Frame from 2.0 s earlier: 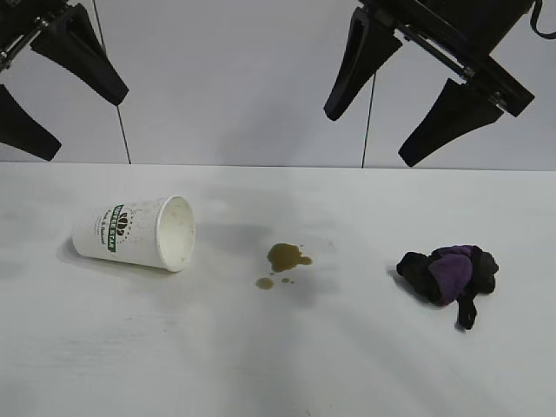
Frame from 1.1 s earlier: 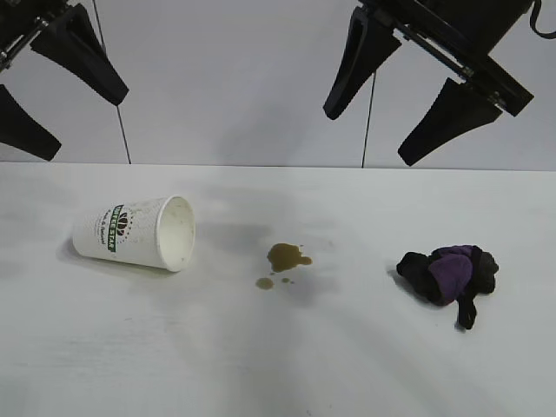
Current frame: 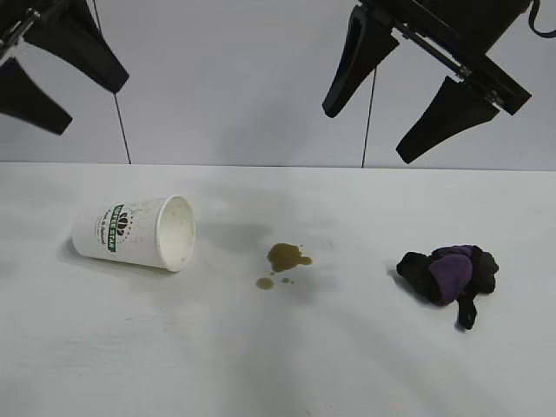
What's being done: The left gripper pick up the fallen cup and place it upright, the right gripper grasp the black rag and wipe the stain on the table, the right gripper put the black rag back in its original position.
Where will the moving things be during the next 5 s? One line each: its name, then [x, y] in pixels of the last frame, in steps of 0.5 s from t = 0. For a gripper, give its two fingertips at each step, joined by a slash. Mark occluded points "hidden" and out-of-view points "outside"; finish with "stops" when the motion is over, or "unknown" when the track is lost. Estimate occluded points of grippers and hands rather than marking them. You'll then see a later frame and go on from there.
white paper coffee cup: [135, 233] [135, 233] [135, 233] [135, 233] [135, 233] [137, 232] [139, 232] [141, 230] [147, 220] [146, 171] [119, 99]
robot's left gripper: [115, 57]/[131, 48] [128, 52]/[111, 90] [145, 111]/[110, 156] [157, 159]/[126, 206] [155, 210]/[120, 254] [162, 225]/[130, 267] [167, 231]/[142, 271] [172, 231]/[152, 265] [172, 223]/[161, 254] [162, 100]/[172, 123] [74, 2]/[74, 2]

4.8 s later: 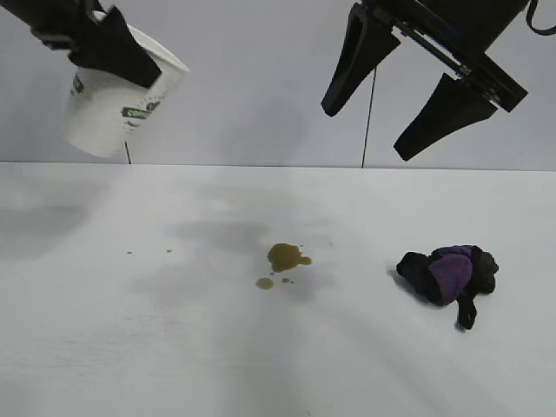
white paper coffee cup: [122, 90] [112, 117] [101, 144] [95, 169] [95, 191] [96, 203] [97, 210] [95, 217] stops
robot's left gripper: [94, 20]/[95, 22] [83, 54]/[84, 65] [100, 122]/[105, 130] [108, 166]/[113, 182] [108, 167]/[112, 188] [110, 175]/[114, 196] [109, 173]/[115, 198] [101, 209]/[100, 238] [5, 218]/[20, 234] outside outside

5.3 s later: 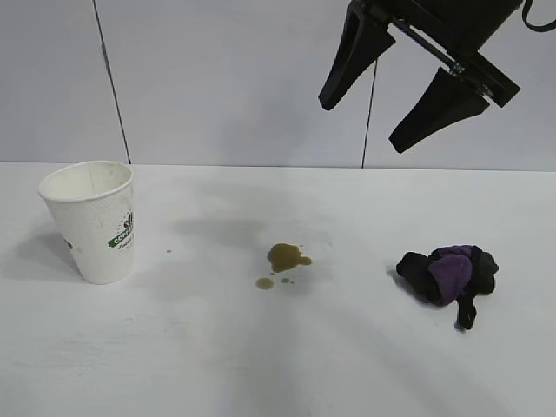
black and purple rag: [449, 277] [449, 277] [449, 277] [449, 277] [449, 277] [449, 277] [449, 275] [412, 231] [312, 184] [235, 240] [275, 266]
robot's right gripper: [350, 122]/[393, 146] [349, 121]/[392, 144] [351, 122]/[394, 145] [366, 134]/[409, 152] [424, 218]/[466, 215] [443, 267]/[482, 258] [457, 281]/[468, 279] [386, 163]/[396, 165] [250, 187]/[261, 187] [258, 268]/[268, 266] [315, 256]/[324, 252]

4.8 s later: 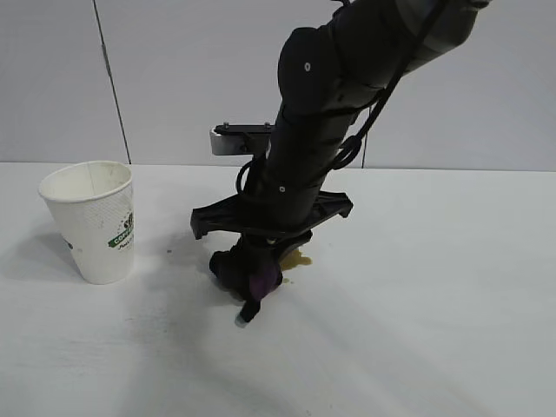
black and purple rag: [248, 274] [315, 255] [350, 257] [303, 250] [255, 243] [367, 244] [375, 264] [332, 270] stops
robot's right gripper: [283, 265]/[292, 262] [380, 246]/[388, 243] [304, 268]/[313, 268] [257, 251]/[266, 251] [330, 235]/[338, 234] [423, 256]/[432, 254] [350, 270]/[358, 270] [325, 226]/[364, 226] [480, 126]/[525, 113] outside outside

